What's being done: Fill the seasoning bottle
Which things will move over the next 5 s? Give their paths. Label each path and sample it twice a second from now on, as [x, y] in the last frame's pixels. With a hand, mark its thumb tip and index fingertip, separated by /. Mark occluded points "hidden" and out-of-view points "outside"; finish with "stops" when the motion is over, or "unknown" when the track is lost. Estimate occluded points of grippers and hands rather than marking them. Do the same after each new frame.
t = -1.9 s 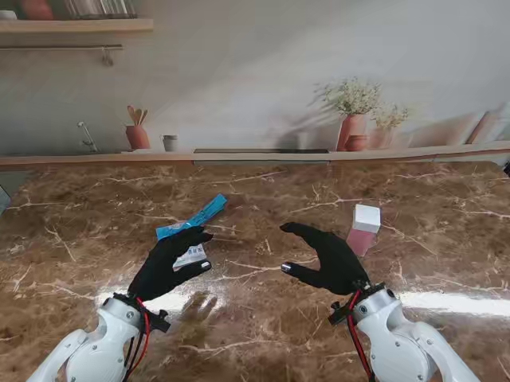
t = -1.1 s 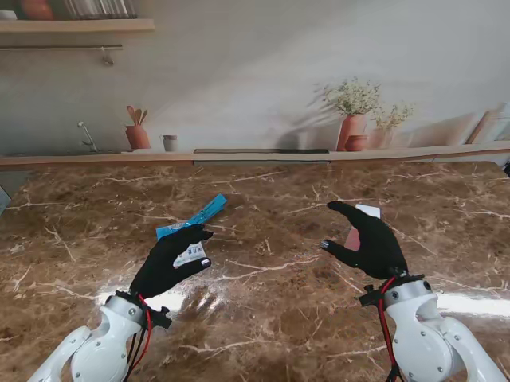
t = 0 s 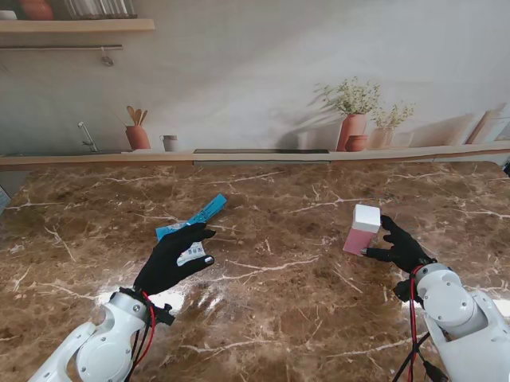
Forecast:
pink seasoning bottle: [360, 236] [360, 236] [353, 237] [343, 242] [314, 249] [284, 259] [267, 264] [265, 265] stops
white square bottle cap: [367, 218] [367, 218] [358, 217] [343, 219] [302, 225] [266, 240] [245, 247] stops
left hand: [212, 259]/[215, 232] [213, 259]/[216, 232] [213, 259]/[215, 232] [214, 259]/[217, 232] [218, 258]/[229, 228] [218, 259]/[250, 219] [228, 258]/[263, 219] [232, 260]/[254, 227] [234, 271]/[259, 237] [242, 249]/[250, 228] [219, 246]/[264, 223]
right hand: [363, 251]/[381, 216] [353, 241]/[375, 215] [341, 237]/[347, 218] [327, 246]/[345, 222] [298, 259]/[313, 223] [268, 278]/[278, 232] [249, 287]/[259, 236] stops

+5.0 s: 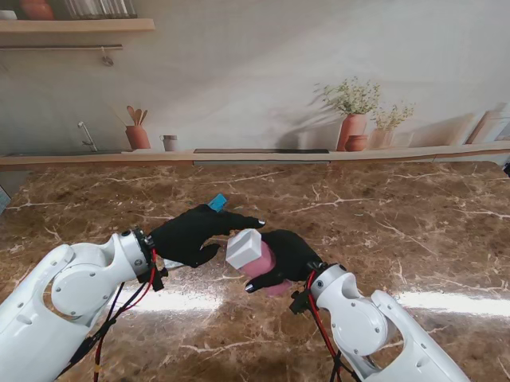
left hand: [219, 246]/[264, 223] [235, 248]/[249, 228] [234, 247]/[246, 224] [225, 244]/[247, 216] [215, 240]/[248, 208] [219, 252]/[256, 228] [231, 254]/[243, 230] [214, 241]/[248, 203] [220, 253]/[257, 233] [232, 266]/[256, 235] [240, 264]/[248, 225]

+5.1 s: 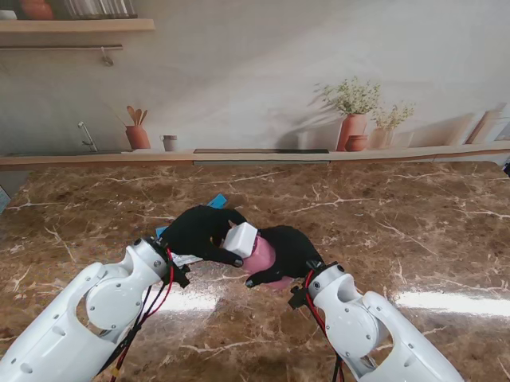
pink seasoning bottle: [266, 261] [267, 257] [269, 249] [273, 247] [273, 246] [272, 244] [271, 243] [271, 240] [270, 236] [270, 231] [272, 231]
white square bottle cap: [240, 240] [231, 230] [215, 228] [183, 243] [151, 279] [148, 298] [146, 318] [144, 329] stops
left hand: [241, 263]/[246, 223] [236, 253]/[234, 215] [221, 250]/[217, 213] [187, 264]/[185, 227] [154, 299]/[154, 263] [147, 318]/[155, 281] [141, 337]/[156, 299] [145, 341]/[161, 301] [164, 322]/[175, 279] [176, 305]/[183, 263] [183, 296]/[189, 255]
right hand: [247, 283]/[257, 232] [249, 278]/[258, 230] [253, 271]/[267, 224] [257, 265]/[276, 221] [257, 263]/[277, 219] [256, 262]/[276, 218] [256, 261]/[275, 217] [255, 258]/[275, 215] [254, 251]/[275, 210] [256, 245]/[274, 205] [260, 242]/[270, 203]

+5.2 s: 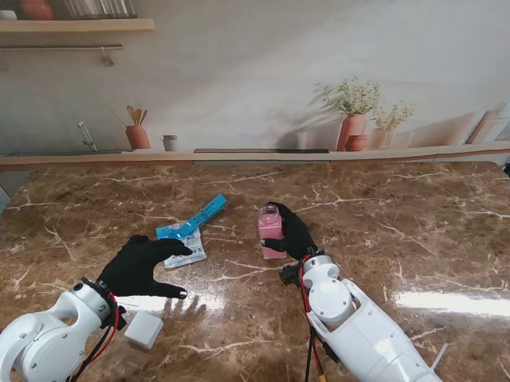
pink seasoning bottle: [273, 232] [271, 235] [269, 240] stops
left hand: [186, 294]/[191, 252] [189, 290]/[195, 249] [192, 287]/[198, 247] [192, 285]/[197, 244] [182, 259]/[181, 224] [179, 238]/[170, 212] [180, 229]/[164, 211] [181, 232]/[167, 219] [184, 232]/[172, 220] [175, 236]/[172, 223] [172, 236]/[174, 224]
right hand: [261, 242]/[269, 203] [262, 242]/[262, 209] [261, 251]/[261, 210] [263, 249]/[269, 199] [279, 250]/[286, 199] [284, 250]/[290, 199] [284, 249]/[291, 199] [283, 251]/[290, 201] [280, 252]/[287, 204] stops

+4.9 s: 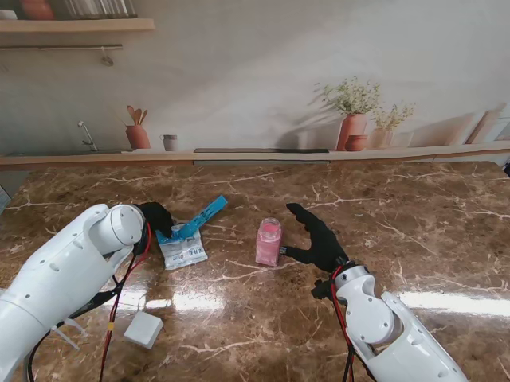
blue and white seasoning packet: [182, 247] [189, 250] [192, 251] [191, 232] [189, 212] [210, 212] [240, 217] [252, 219] [259, 224] [258, 221] [255, 216]
blue plastic clip: [203, 217] [208, 221] [210, 220] [218, 206] [228, 190] [254, 195] [288, 206] [302, 208] [307, 210] [307, 208] [304, 205]
left hand: [171, 236]/[173, 223] [178, 240]/[179, 228] [182, 240]/[182, 228] [186, 219]/[186, 207] [190, 196]/[190, 184] [215, 196]/[216, 183] [249, 202]/[251, 188] [266, 204]/[268, 191] [260, 208]/[262, 193] [253, 228]/[251, 201] [255, 239]/[247, 213]
right hand: [280, 250]/[287, 205] [282, 247]/[288, 203] [282, 245]/[288, 201] [280, 239]/[284, 188] [278, 233]/[279, 175] [272, 234]/[271, 176] [265, 237]/[262, 182] [266, 233]/[268, 191] [268, 233]/[268, 198] [265, 230]/[266, 196] [261, 227]/[261, 194]

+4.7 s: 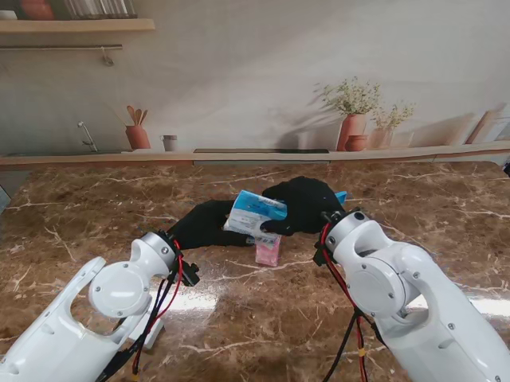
blue plastic clip: [305, 205] [303, 205] [307, 206] [308, 208] [316, 206] [326, 204] [336, 201] [348, 227] [352, 246] [341, 244] [339, 244]
left hand: [253, 240]/[245, 212] [258, 237]/[248, 214] [261, 233]/[249, 214] [258, 231]/[247, 212] [256, 231]/[246, 212] [254, 231]/[244, 212] [253, 231]/[242, 212] [252, 233]/[241, 214] [251, 234]/[241, 215] stops
right hand: [261, 227]/[263, 193] [260, 228]/[259, 194] [269, 229]/[263, 192] [289, 237]/[275, 189] [305, 234]/[292, 186] [319, 228]/[311, 185] [333, 221]/[329, 183] [344, 245]/[342, 211] [348, 262]/[351, 228] [330, 254]/[340, 212] [303, 240]/[316, 190]

